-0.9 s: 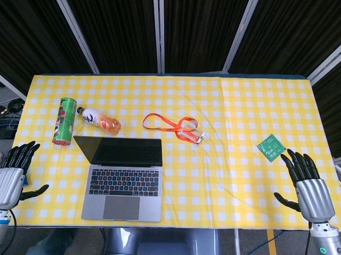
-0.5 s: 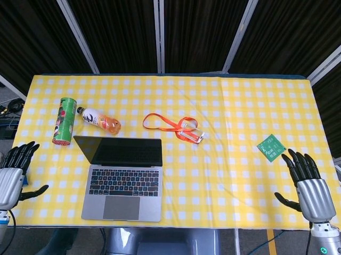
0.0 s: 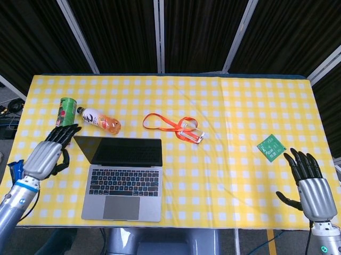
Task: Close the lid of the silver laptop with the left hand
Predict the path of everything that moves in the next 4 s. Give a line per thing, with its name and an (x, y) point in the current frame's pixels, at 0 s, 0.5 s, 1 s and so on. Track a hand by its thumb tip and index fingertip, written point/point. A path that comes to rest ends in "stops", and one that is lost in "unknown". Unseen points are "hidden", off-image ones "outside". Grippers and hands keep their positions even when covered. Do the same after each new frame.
silver laptop: (123, 178) (123, 178) (123, 181) (122, 186) (122, 193) stops
left hand: (64, 150)/(81, 128) (92, 135)/(110, 125) (94, 140)/(111, 136) (89, 150)/(108, 147) (88, 169)/(108, 167) (97, 188)/(115, 187) (103, 198)/(120, 199) (103, 196)/(121, 197) (72, 188)/(69, 147)
right hand: (277, 192)/(284, 154) (278, 192)/(286, 153) (278, 192)/(286, 153) (277, 193)/(285, 154) (277, 193)/(286, 154) (278, 192)/(288, 153) (279, 192)/(289, 153) stops

